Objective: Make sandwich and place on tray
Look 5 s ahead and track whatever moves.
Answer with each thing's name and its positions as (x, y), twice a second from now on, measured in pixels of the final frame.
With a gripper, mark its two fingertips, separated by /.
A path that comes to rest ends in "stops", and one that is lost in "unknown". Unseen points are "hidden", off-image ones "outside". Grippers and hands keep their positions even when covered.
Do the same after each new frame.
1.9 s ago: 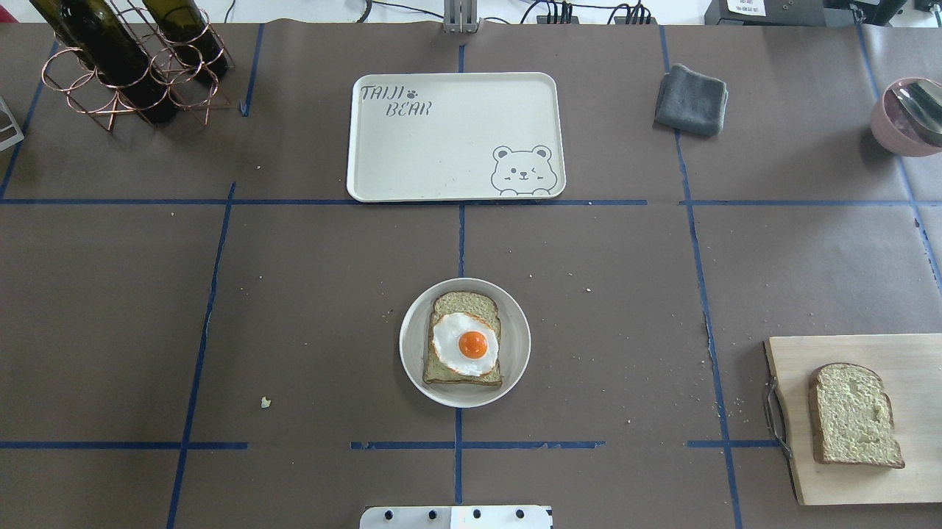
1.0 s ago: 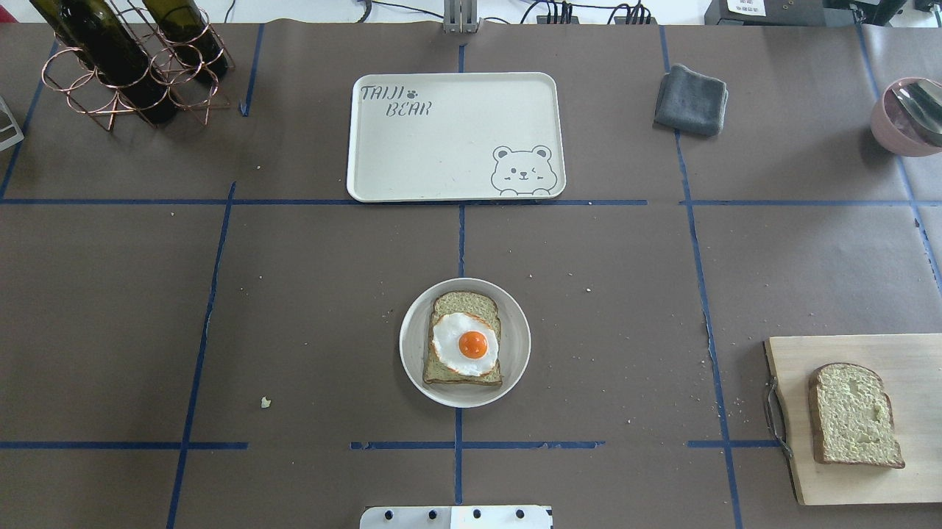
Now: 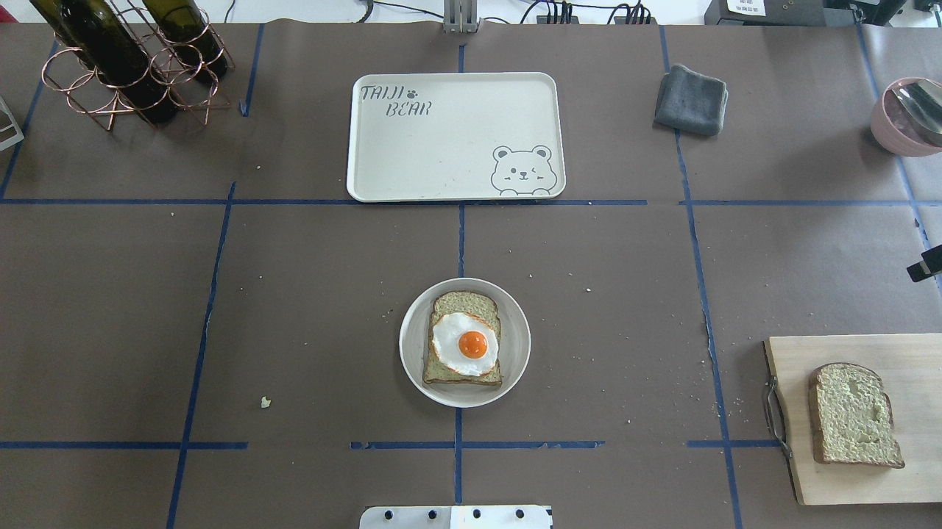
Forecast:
slice of bread: (855, 417) (855, 417) (855, 417) (855, 417) (855, 417) (855, 417) (855, 417) (855, 417) (855, 417) (844, 420) (807, 403)
robot's right gripper: (914, 274)/outside (903, 336)/outside (868, 358)/(917, 359) (855, 375)/(904, 378) (858, 392)/(904, 397) (859, 401)/(901, 407) (866, 405)/(901, 410) (870, 410)/(903, 415) (872, 414)/(894, 418) (872, 418)/(876, 419) (852, 408)/(856, 408)

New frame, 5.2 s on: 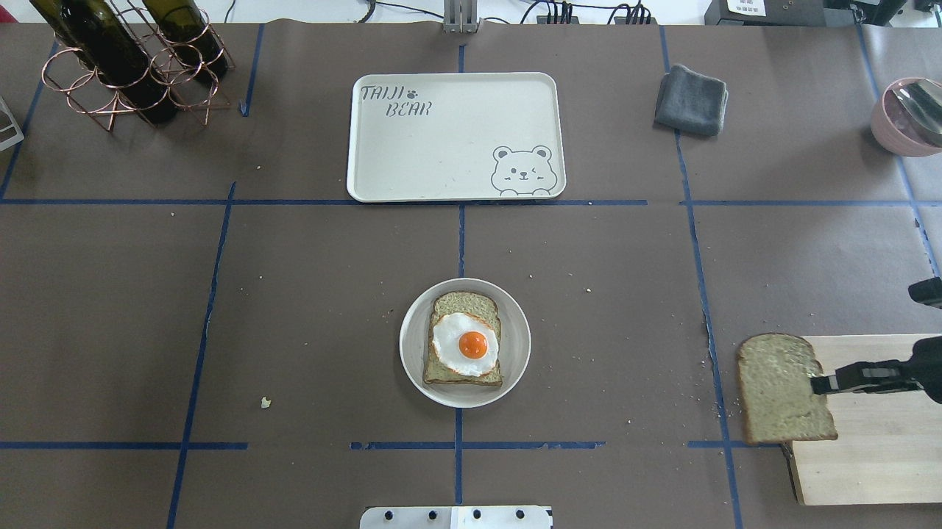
slice of bread: (783, 389) (643, 369) (499, 368) (467, 359) (463, 348) stops
robot's left gripper: outside outside outside outside outside outside outside outside (61, 232)/(100, 228) (277, 291)/(315, 277) (353, 319)/(384, 310)
robot's right gripper: (815, 386)/(819, 387) (663, 339)/(665, 340) (523, 361)/(527, 362) (487, 362)/(490, 363) (492, 343)/(496, 344) (494, 342)/(497, 343) (491, 342)/(508, 346) (496, 314)/(531, 325) (575, 228)/(623, 253) (664, 201)/(709, 220) (678, 197)/(723, 215)

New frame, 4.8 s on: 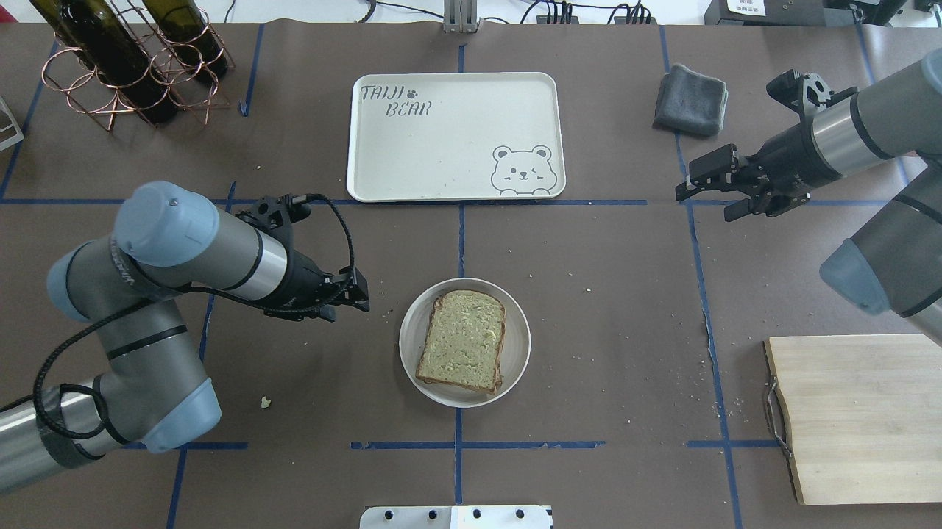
slice of bread: (462, 342) (462, 342) (462, 342) (462, 342) (465, 332) (468, 320) (466, 293) (444, 206) (429, 143) (441, 135) (453, 127)
round white plate: (465, 342) (465, 342) (465, 342) (465, 342) (467, 334) (468, 325) (466, 300) (447, 218) (431, 155) (441, 146) (452, 138)
slice of bread: (464, 341) (464, 341) (464, 341) (464, 341) (466, 332) (468, 323) (466, 299) (447, 218) (431, 155) (441, 146) (452, 138)
robot's left gripper: (334, 314)/(366, 304) (378, 322)/(408, 315) (392, 342)/(417, 337) (396, 349)/(414, 346) (404, 356)/(415, 353) (411, 357)/(415, 356) (411, 317)/(414, 315) (398, 250)/(400, 248) (393, 181)/(395, 179) (426, 163)/(428, 160) (424, 166)/(425, 164)

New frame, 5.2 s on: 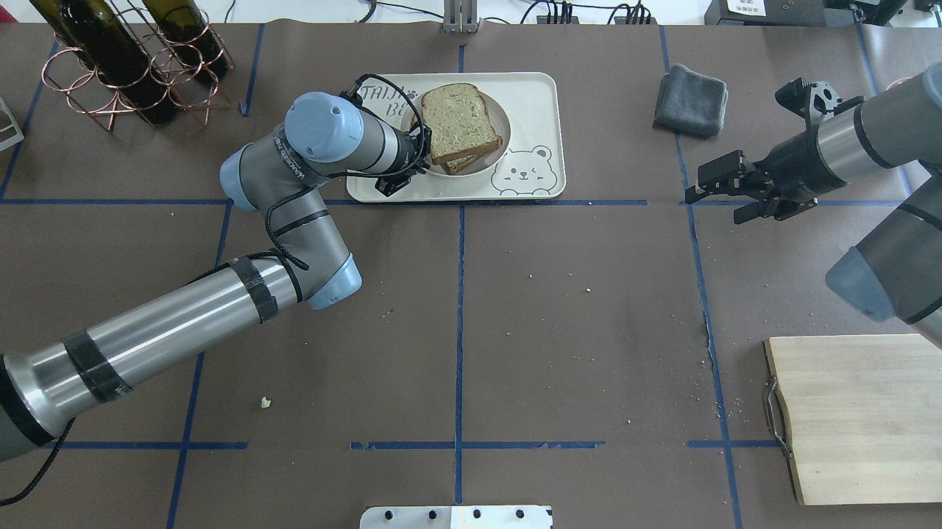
robot's left gripper: (423, 168)/(425, 166) (416, 177)/(429, 159) (379, 185)/(395, 168) (285, 221)/(306, 210) (106, 227)/(133, 231) outside outside outside outside outside outside
robot's right gripper: (687, 199)/(732, 217) (688, 198)/(733, 217) (689, 198)/(734, 217) (727, 193)/(771, 212) (819, 209)/(865, 213) (900, 210)/outside (915, 207)/outside (914, 199)/outside outside outside outside

